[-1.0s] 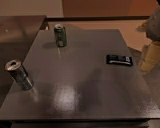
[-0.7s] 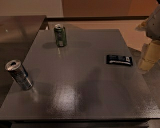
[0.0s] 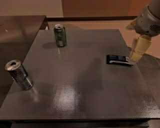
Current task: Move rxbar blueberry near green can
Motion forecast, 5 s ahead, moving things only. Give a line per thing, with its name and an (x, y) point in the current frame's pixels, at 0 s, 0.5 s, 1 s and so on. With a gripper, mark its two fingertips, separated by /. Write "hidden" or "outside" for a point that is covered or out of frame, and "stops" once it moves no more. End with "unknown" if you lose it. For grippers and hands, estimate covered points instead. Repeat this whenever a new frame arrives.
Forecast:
robot gripper with tan fingers: (132, 64)/(126, 28) (128, 61)/(123, 30) (127, 62)/(122, 33) (127, 64)/(123, 36) (128, 66)/(123, 39) (128, 69)/(122, 41) (128, 71)/(122, 43) (125, 71)/(121, 47) (121, 69)/(118, 53) (120, 66)/(117, 53) (118, 63)/(116, 52)

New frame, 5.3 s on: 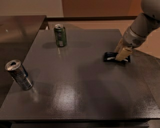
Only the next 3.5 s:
dark blue snack bar: (117, 57) (109, 52) (100, 48) (94, 45) (88, 44) (85, 44) (82, 46) (80, 48)
robot gripper with tan fingers: (117, 60)/(115, 51) (109, 55)/(107, 47) (100, 51)/(99, 42) (94, 48)/(93, 39) (88, 47)/(88, 39) (85, 47)/(85, 39) (81, 48)/(82, 40) (79, 49)/(80, 41)

